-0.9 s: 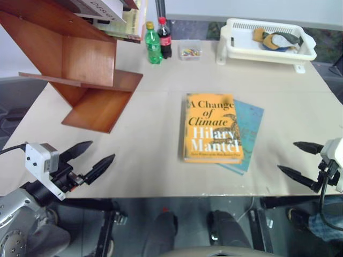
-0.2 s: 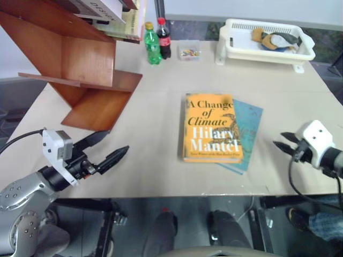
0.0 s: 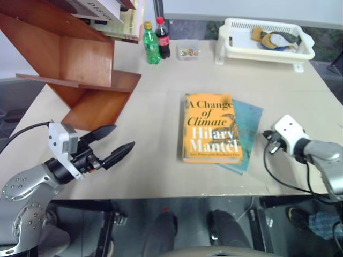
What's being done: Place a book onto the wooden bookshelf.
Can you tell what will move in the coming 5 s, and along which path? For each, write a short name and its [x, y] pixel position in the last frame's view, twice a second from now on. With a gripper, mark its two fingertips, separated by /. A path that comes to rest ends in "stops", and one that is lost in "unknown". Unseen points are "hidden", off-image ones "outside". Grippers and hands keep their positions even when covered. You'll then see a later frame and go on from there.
orange Hilary Mantel book: [212, 127] [199, 129] [193, 131] [193, 131] [193, 131] [193, 130] [180, 123] [167, 77] [127, 63] [73, 66] [58, 70]
teal Mira Grant book: [228, 133] [213, 131] [207, 133] [207, 133] [207, 133] [207, 133] [207, 133] [207, 133] [206, 133] [203, 133] [202, 133]
left gripper: [116, 125]/[135, 142] [115, 132]/[135, 145] [130, 135]/[146, 140] [156, 133]/[163, 124] [171, 136]/[175, 122] [173, 136]/[176, 126] [161, 130]/[163, 121] [137, 81]/[145, 88] [100, 59]/[108, 74] [57, 60]/[62, 75] outside
right gripper: [264, 131]/[262, 133] [244, 123]/[243, 126] [242, 123]/[238, 128] [239, 126]/[232, 153] [239, 127]/[228, 162] [242, 125]/[229, 159] [240, 122]/[227, 156] [241, 119]/[230, 152] [232, 110]/[222, 143] [216, 98]/[207, 134] [214, 94]/[204, 130]

